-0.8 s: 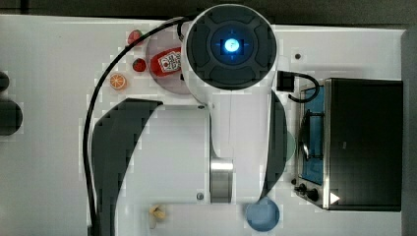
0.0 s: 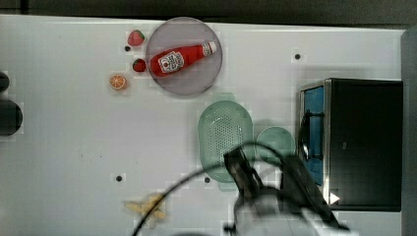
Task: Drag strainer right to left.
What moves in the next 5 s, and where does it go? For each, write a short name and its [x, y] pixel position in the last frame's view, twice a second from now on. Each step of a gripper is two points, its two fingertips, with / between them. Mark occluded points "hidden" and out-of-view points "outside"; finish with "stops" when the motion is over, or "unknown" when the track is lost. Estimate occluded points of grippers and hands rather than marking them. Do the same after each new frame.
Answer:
green oval strainer: [225, 141] [225, 141] [225, 141] [226, 141] [225, 140] [209, 137] [187, 141] [165, 145] [146, 145] [127, 144] [103, 145]
gripper: [264, 203]/[239, 161] [234, 163]/[220, 132] [223, 155]/[215, 128] [216, 152]/[213, 126] [208, 155]/[206, 129] [186, 148]/[184, 121] [163, 151]/[163, 124] [144, 155]/[144, 129] [127, 156]/[126, 129] [113, 151]/[116, 125] [84, 148]/[87, 122]

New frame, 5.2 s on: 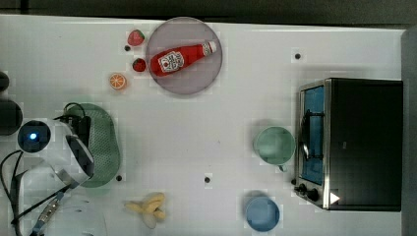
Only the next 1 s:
gripper: [76, 153]/[79, 127] [85, 162]/[86, 135] [88, 152]/[78, 120]

